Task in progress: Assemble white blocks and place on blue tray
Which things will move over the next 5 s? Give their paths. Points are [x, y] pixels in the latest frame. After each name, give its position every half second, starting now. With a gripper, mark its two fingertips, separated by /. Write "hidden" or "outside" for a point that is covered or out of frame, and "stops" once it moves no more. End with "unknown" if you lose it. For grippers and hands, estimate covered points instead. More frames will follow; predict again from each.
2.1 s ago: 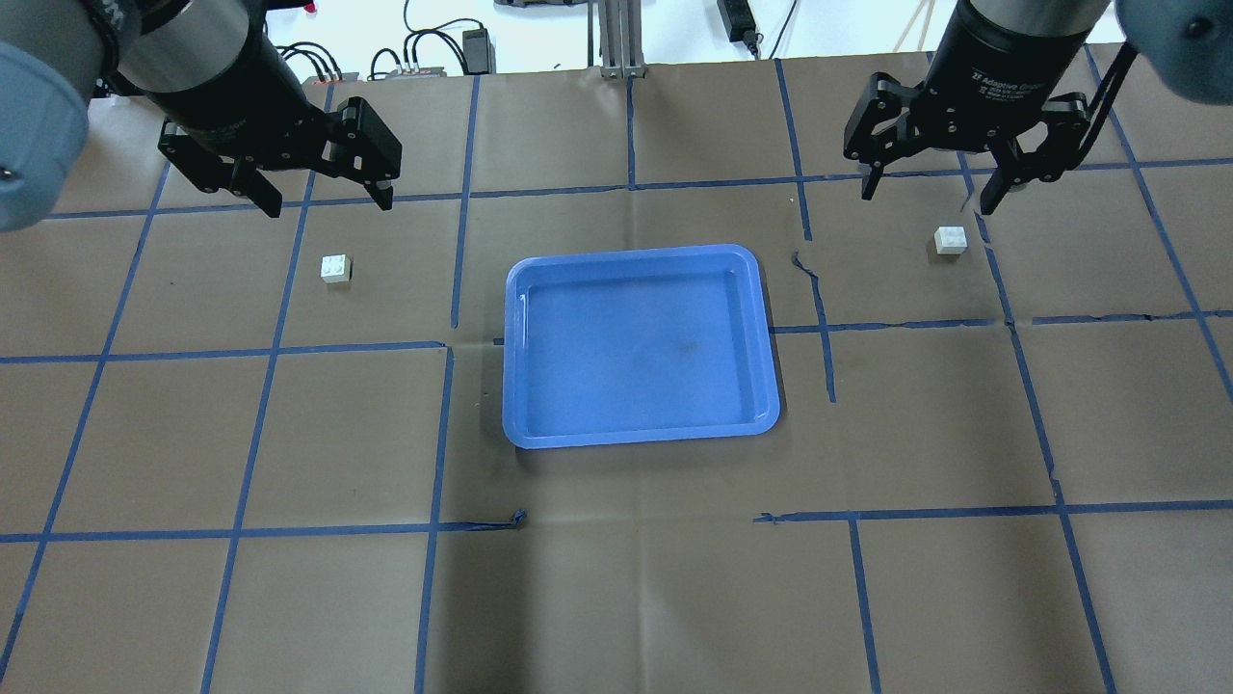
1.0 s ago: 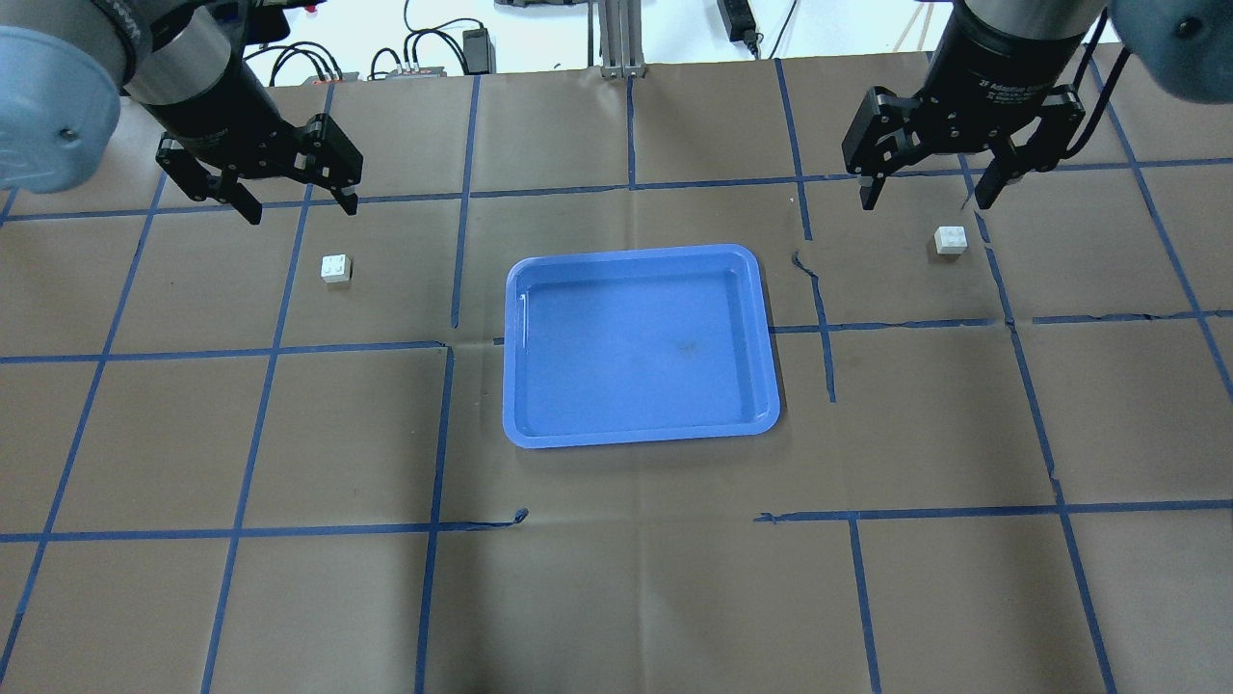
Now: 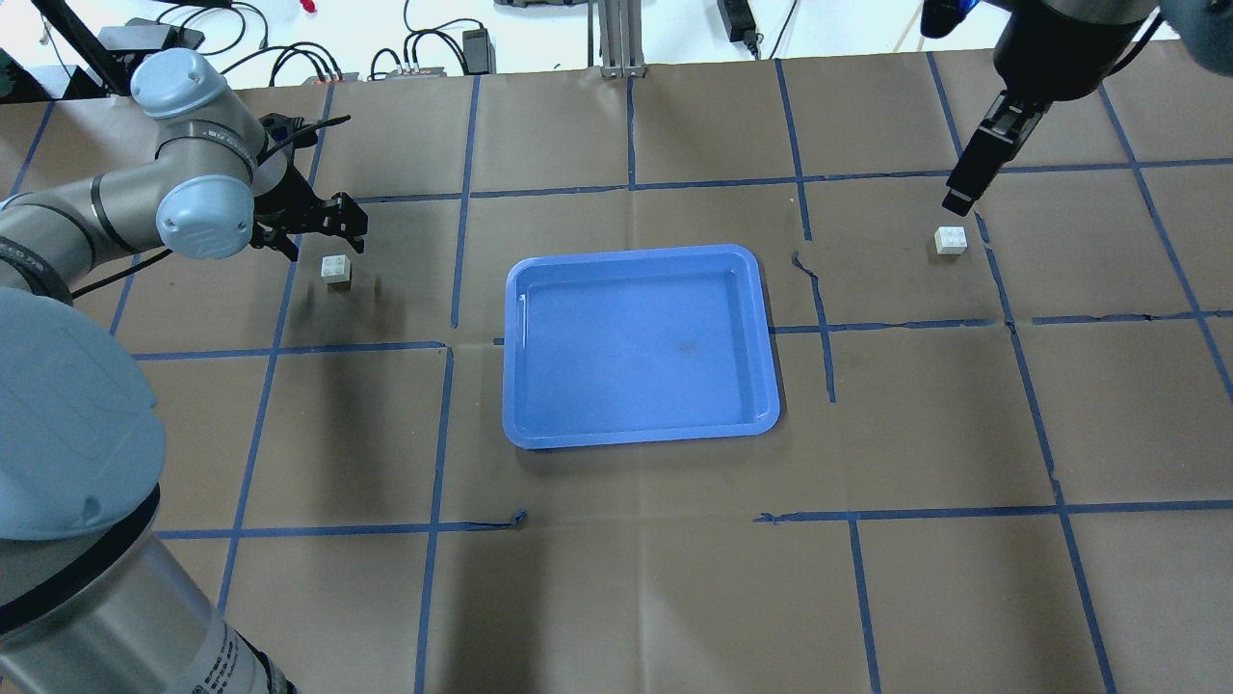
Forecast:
white block: [335, 270] [335, 270] [332, 263] [420, 265] [495, 268] hidden hidden hidden hidden hidden [620, 366]
white block: [950, 241] [950, 241] [950, 241] [950, 241] [950, 241] [950, 241] [950, 239] [953, 232] [951, 227] [935, 230] [887, 246]
robot's left gripper: [304, 261]/[363, 253] [319, 268]/[358, 263] [325, 261]/[348, 259] [391, 248]/[414, 251] [517, 265]/[532, 280] [606, 300]/[611, 322] [638, 334]/[641, 357] [623, 352]/[626, 375] [623, 352]/[626, 376] [622, 324]/[628, 369] [544, 281]/[555, 339]
robot's right gripper: [975, 205]/[1004, 142] [1056, 180]/[1046, 111] [1046, 182]/[1024, 120] [1012, 220]/[993, 163] [972, 252]/[958, 198] [963, 261]/[950, 208] [953, 257]/[945, 226] [954, 243]/[949, 222] [967, 215]/[963, 192] [937, 236]/[932, 213] [876, 269]/[872, 246]

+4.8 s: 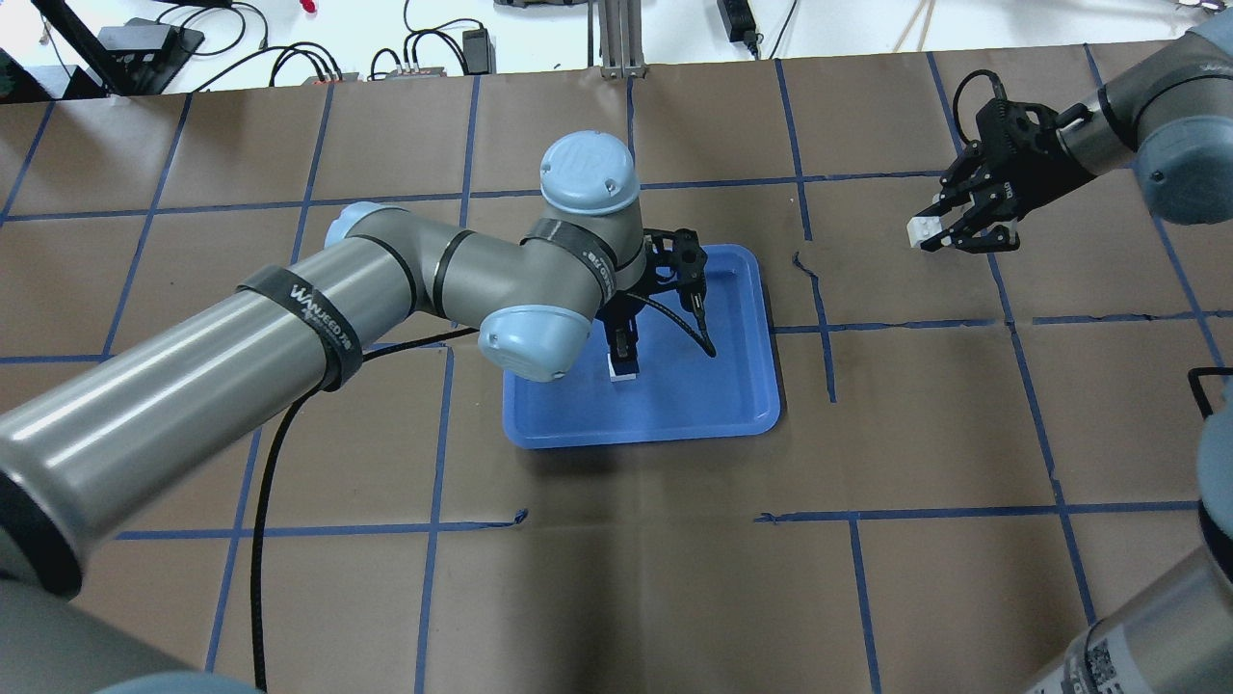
white block: [925, 231] [820, 264] [714, 282] [677, 323] [658, 350] [651, 358] [647, 359] stops
robot's left gripper: [591, 297]/[599, 348] [435, 254]/[462, 327] [334, 251]/[399, 299] [309, 253]/[405, 253] [307, 252]/[404, 248] stops
robot's right gripper: [898, 261]/[893, 237] [820, 280]/[817, 256] [713, 296]/[716, 272] [662, 342]/[665, 317] [657, 365]/[660, 341] [649, 373]/[651, 349] [646, 374]/[648, 350] stops

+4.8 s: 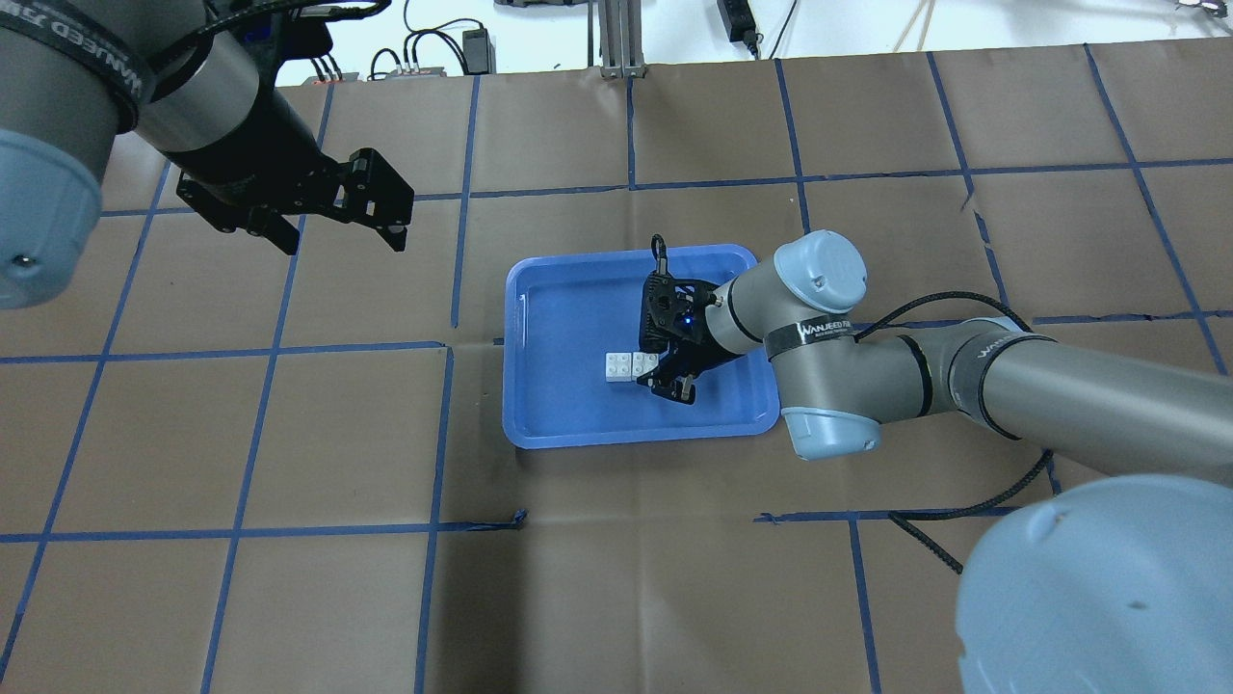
robot's left gripper: [302, 245]/[399, 241] [301, 245]/[398, 241] [301, 245]/[398, 241] [301, 245]/[398, 241] [301, 244]/[398, 240] [286, 239]/[386, 237] [276, 233]/[377, 230] stops
robot's right gripper: [643, 380]/[645, 356] [643, 381]/[645, 357] [643, 382]/[645, 356] [644, 394]/[650, 334] [643, 373]/[653, 311] [662, 337]/[675, 274] [727, 298]/[761, 242] [809, 251]/[878, 214] [880, 212]/[977, 200] [873, 216]/[982, 217] [867, 217]/[975, 218]

